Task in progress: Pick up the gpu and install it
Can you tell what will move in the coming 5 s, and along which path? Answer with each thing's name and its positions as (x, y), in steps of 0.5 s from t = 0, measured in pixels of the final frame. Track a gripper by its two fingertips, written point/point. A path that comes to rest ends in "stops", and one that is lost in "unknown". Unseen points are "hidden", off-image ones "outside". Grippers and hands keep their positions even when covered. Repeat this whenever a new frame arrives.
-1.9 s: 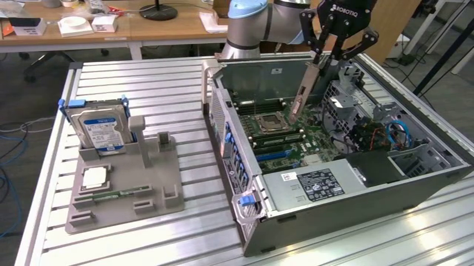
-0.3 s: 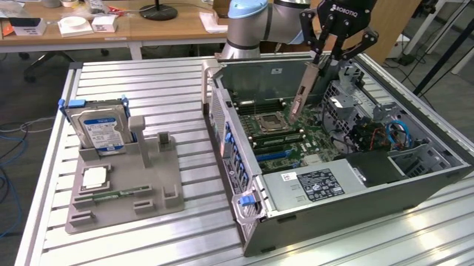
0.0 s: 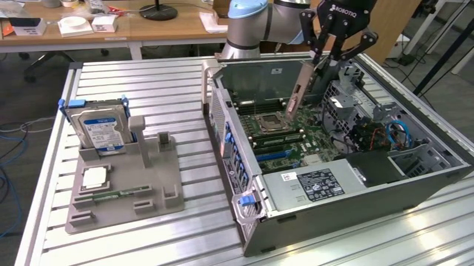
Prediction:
graphics card with metal bracket: (310, 87) (309, 87) (308, 86) (306, 86) (306, 86) (304, 86) (303, 86) stops
gripper: (313, 71)/(321, 74) (312, 71)/(320, 75) (312, 72)/(319, 76) (311, 72)/(318, 76) (311, 72)/(318, 77) (311, 72)/(317, 77) (310, 73)/(316, 78) (310, 74)/(315, 79) (310, 75)/(314, 80) stops

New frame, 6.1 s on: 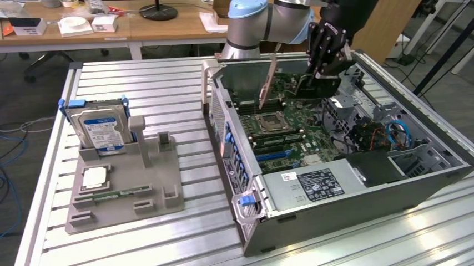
graphics card with metal bracket: (299, 88) (299, 89) (299, 90) (298, 91) (298, 92) (298, 94) (298, 96) (297, 99) (297, 101) (297, 104) (296, 107)
gripper: (309, 80)/(312, 86) (308, 82)/(311, 87) (308, 83)/(311, 88) (308, 84)/(310, 89) (307, 85)/(310, 91) (307, 86)/(310, 91) (306, 88)/(310, 93) (305, 92)/(309, 97) (304, 95)/(307, 100) (303, 98)/(306, 103) (304, 99)/(308, 104)

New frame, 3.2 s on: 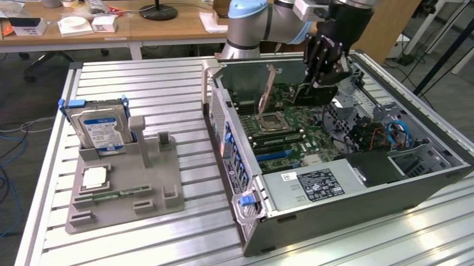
graphics card with metal bracket: (298, 97) (297, 100) (297, 103) (296, 105) (296, 108) (294, 110) (291, 112) (288, 115) (287, 117) (286, 121) (284, 125)
gripper: (306, 89)/(309, 95) (305, 93)/(308, 98) (303, 96)/(306, 102) (303, 99)/(307, 104) (304, 100)/(307, 106) (303, 104)/(306, 109) (299, 106)/(301, 111) (296, 108)/(299, 113) (295, 111)/(298, 117) (295, 116)/(297, 121) (293, 120)/(296, 126)

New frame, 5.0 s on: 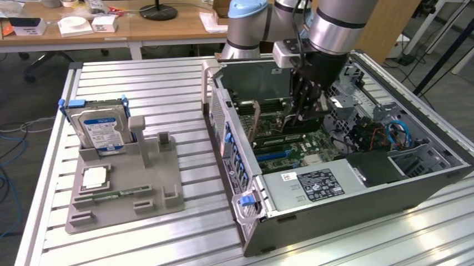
graphics card with metal bracket: (284, 125) (283, 127) (281, 130) (280, 133) (278, 135) (278, 135) (278, 136) (278, 137) (276, 139) (274, 141) (272, 144)
gripper: (293, 120)/(296, 126) (290, 124)/(293, 129) (287, 127)/(290, 133) (286, 129)/(289, 135) (286, 129)/(289, 135) (286, 129)/(289, 135) (286, 130)/(289, 135) (285, 131)/(288, 137) (282, 135)/(285, 140) (277, 138)/(280, 144) (275, 141)/(278, 146)

